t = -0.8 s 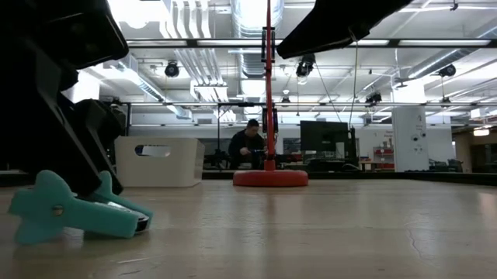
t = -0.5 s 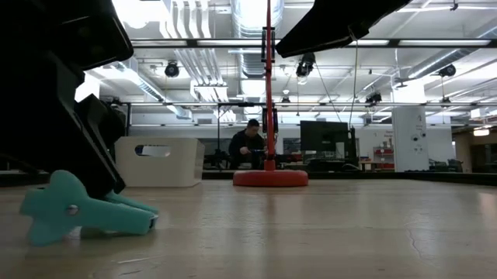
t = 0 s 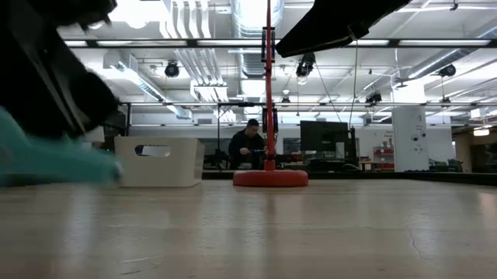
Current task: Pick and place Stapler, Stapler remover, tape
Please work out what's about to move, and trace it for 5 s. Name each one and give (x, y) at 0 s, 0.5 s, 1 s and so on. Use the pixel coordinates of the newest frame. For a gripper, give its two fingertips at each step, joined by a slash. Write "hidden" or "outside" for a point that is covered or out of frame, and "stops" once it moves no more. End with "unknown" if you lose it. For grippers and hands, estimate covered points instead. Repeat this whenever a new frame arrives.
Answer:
robot's left gripper: (81, 137)/(80, 137) outside outside outside (104, 3)/(103, 2) (194, 56)/(194, 56) (175, 41)/(175, 41) (140, 50)/(140, 50) (129, 53)/(129, 53) (118, 61)/(117, 61) (117, 66)/(116, 66)
robot's right gripper: (277, 52)/(281, 55) (277, 52)/(281, 55) (277, 52)/(281, 55) (274, 48)/(279, 52) (262, 51)/(265, 58) (261, 29)/(261, 29) (307, 23)/(307, 23) (350, 34)/(350, 34) (376, 45)/(376, 45) (390, 57)/(390, 57) (391, 87)/(391, 87)

